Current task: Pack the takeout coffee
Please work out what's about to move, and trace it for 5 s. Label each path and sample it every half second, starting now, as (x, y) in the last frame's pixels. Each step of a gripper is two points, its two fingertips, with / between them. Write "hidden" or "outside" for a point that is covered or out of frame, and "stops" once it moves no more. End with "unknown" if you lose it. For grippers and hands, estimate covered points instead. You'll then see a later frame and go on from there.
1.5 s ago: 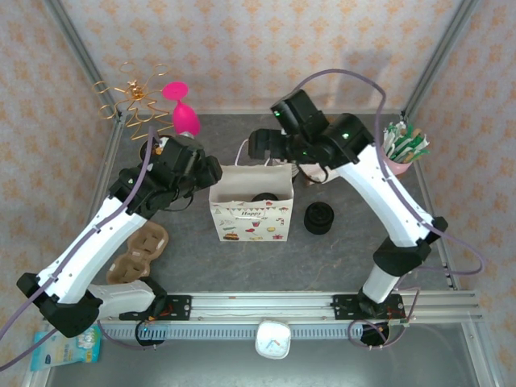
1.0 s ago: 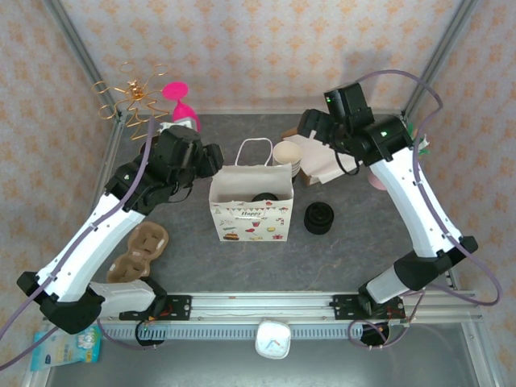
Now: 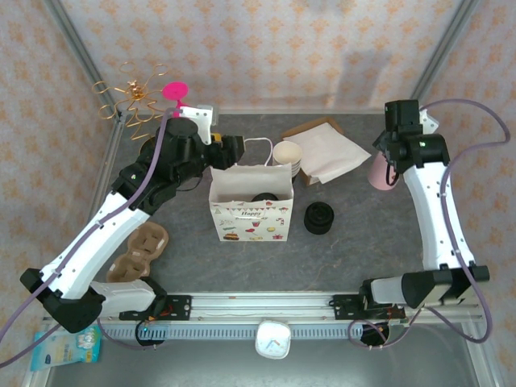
white wrapped straw: hidden hidden hidden hidden (387, 136) (374, 124) (336, 126) (299, 129) (270, 159) (241, 177) (232, 199)
robot's left gripper: (219, 136)/(240, 138) (221, 135)/(242, 137) (221, 135)/(242, 137) (221, 135)/(242, 137) (220, 134)/(242, 136) (214, 126)/(236, 126) (191, 131)/(215, 129) (174, 154)/(197, 148) (170, 163)/(191, 155) (171, 166)/(193, 158) (174, 166)/(195, 159)
robot's right gripper: (389, 142)/(409, 157) (384, 148)/(399, 155) (390, 145)/(400, 148) (393, 146)/(395, 147) (402, 122)/(402, 122) (407, 97)/(407, 97) (365, 104)/(365, 104) (326, 115)/(326, 115) (292, 146)/(292, 146) (254, 161)/(254, 161) (234, 163)/(240, 162)

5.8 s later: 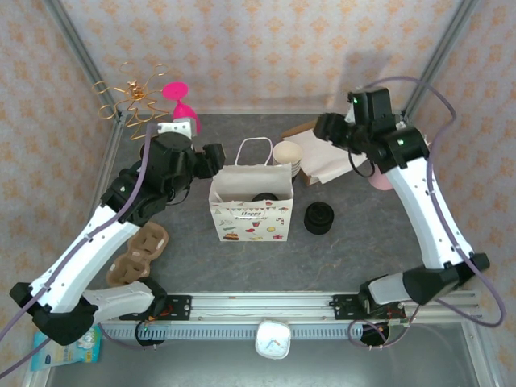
white paper napkin: (326, 152) (326, 152) (326, 152) (326, 152) (325, 152) (325, 152) (326, 149) (330, 135) (322, 128) (310, 123) (305, 122)
robot's left gripper: (195, 150)/(217, 148) (201, 148)/(225, 149) (202, 146)/(226, 148) (201, 145)/(226, 147) (201, 145)/(226, 147) (201, 145)/(226, 147) (202, 142)/(227, 144) (199, 130)/(226, 132) (220, 115)/(245, 126) (252, 100)/(275, 121) (273, 111)/(285, 127)
robot's right gripper: (318, 127)/(335, 134) (325, 177)/(335, 185) (327, 169)/(335, 177) (324, 167)/(331, 175) (325, 164)/(330, 170) (324, 165)/(327, 169) (326, 158)/(326, 158) (337, 116)/(337, 116) (348, 83)/(348, 83) (326, 94)/(326, 94) (314, 98)/(314, 98)

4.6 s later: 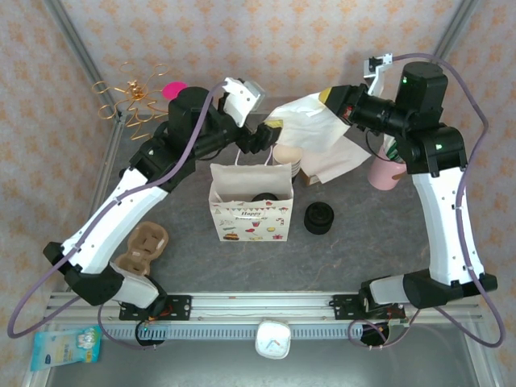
white paper napkin: (307, 122) (305, 122) (300, 113) (292, 106) (295, 105) (298, 115) (293, 122) (292, 120) (290, 115) (287, 122) (285, 125)
robot's left gripper: (258, 99)/(279, 121) (274, 113)/(285, 127) (277, 118)/(278, 119) (274, 101)/(274, 101) (277, 109)/(278, 109) (283, 121)/(283, 121) (284, 114)/(284, 114) (280, 106)/(280, 106) (279, 106)/(279, 106) (279, 112)/(279, 112) (279, 115)/(279, 115)
robot's right gripper: (321, 97)/(321, 97) (314, 97)/(314, 97) (313, 93)/(313, 93) (313, 95)/(313, 95) (314, 72)/(315, 76) (302, 61)/(308, 73) (331, 82)/(342, 96) (323, 115)/(334, 120) (305, 147)/(323, 118) (290, 145)/(299, 118) (292, 137)/(301, 113)

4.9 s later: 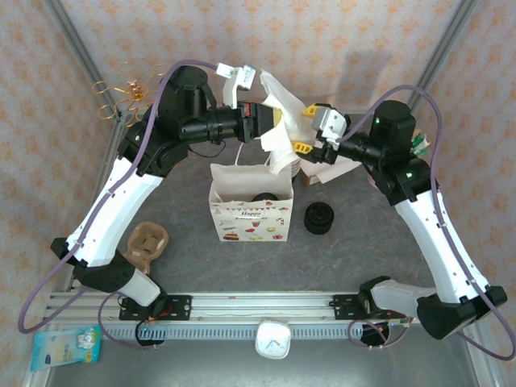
white paper napkin: (286, 124) (282, 128) (280, 127) (267, 141) (254, 158) (249, 168) (246, 176) (246, 182) (247, 187) (250, 189) (253, 192)
robot's left gripper: (279, 114)/(279, 114) (279, 116)/(279, 116) (265, 111)/(276, 113) (192, 134)/(215, 132) (195, 184)/(217, 181) (198, 184)/(211, 181) (204, 182)/(209, 181) (208, 181)/(211, 181) (207, 181)/(210, 180) (204, 176)/(210, 174) (202, 157)/(210, 155)
robot's right gripper: (292, 141)/(302, 115) (291, 131)/(294, 120) (294, 129)/(294, 129) (292, 145)/(292, 145) (273, 155)/(273, 155) (272, 162)/(272, 162) (268, 175)/(268, 175) (265, 177)/(265, 177) (267, 184)/(267, 184) (260, 190)/(267, 176) (288, 136)/(309, 125)

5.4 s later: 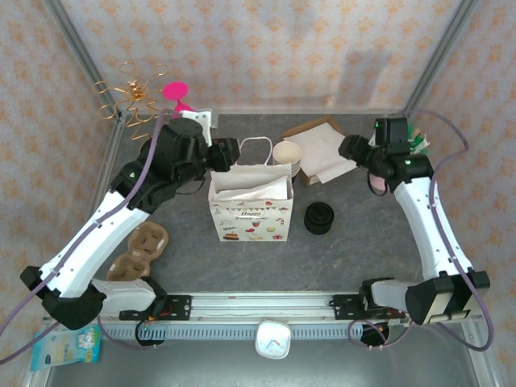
white paper napkin: (326, 152) (325, 152) (324, 152) (324, 151) (326, 148) (335, 141) (340, 115) (325, 118) (320, 119) (320, 120) (314, 124)
robot's left gripper: (227, 144)/(236, 144) (236, 132)/(247, 133) (233, 129)/(246, 130) (234, 130)/(248, 131) (235, 126)/(249, 127) (232, 120)/(247, 122) (228, 123)/(248, 128) (250, 120)/(274, 138) (274, 112)/(293, 130) (289, 120)/(291, 122) (289, 129)/(290, 129)
robot's right gripper: (345, 147)/(363, 157) (339, 162)/(351, 179) (334, 162)/(344, 177) (336, 166)/(340, 171) (341, 155)/(341, 155) (347, 122)/(347, 122) (354, 91)/(354, 91) (338, 85)/(338, 85) (332, 89)/(332, 89) (333, 90)/(333, 90) (327, 81)/(331, 91)

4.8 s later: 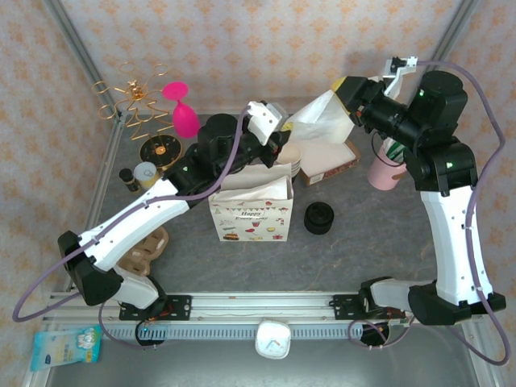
white paper napkin: (321, 121) (304, 130) (287, 138) (279, 136) (278, 134) (277, 141) (277, 149) (271, 158) (266, 165) (273, 165) (273, 163)
robot's left gripper: (290, 124)/(290, 124) (289, 130)/(289, 131) (286, 139)/(287, 139) (281, 112)/(281, 112) (285, 121)/(285, 121) (280, 112)/(281, 112) (276, 128)/(277, 128) (267, 147)/(267, 147) (270, 146)/(270, 146) (282, 148)/(282, 148) (282, 147)/(282, 147)
robot's right gripper: (332, 85)/(335, 91) (315, 74)/(323, 88) (337, 86)/(351, 101) (332, 123)/(344, 124) (289, 172)/(299, 151) (282, 187)/(292, 158) (297, 172)/(313, 139) (280, 161)/(287, 127) (269, 177)/(269, 142) (267, 175)/(266, 144) (272, 166)/(271, 150)

